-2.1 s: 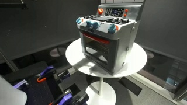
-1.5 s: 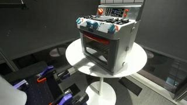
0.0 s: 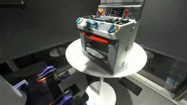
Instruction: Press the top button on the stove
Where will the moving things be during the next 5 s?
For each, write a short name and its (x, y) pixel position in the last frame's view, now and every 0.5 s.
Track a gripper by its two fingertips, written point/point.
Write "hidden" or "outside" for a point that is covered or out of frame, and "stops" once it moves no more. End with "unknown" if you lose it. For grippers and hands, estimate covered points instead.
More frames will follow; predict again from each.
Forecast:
black robot gripper: outside outside outside outside outside outside outside (112, 4)/(127, 1) (117, 7)/(134, 4) (122, 10)/(140, 7) (125, 11)/(143, 9)

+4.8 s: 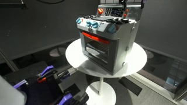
black robot gripper: (124, 10)/(142, 8) (127, 11)/(144, 9) (127, 11)/(144, 8) (125, 10)/(142, 8) (125, 12)/(141, 9) (124, 13)/(140, 10) (124, 13)/(140, 10) (125, 13)/(141, 10) (125, 11)/(141, 9) (125, 10)/(141, 7) (125, 8)/(141, 4)

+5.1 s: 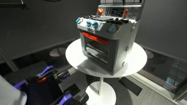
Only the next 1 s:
black robot gripper: (124, 6)/(141, 2) (117, 1)/(134, 0) outside

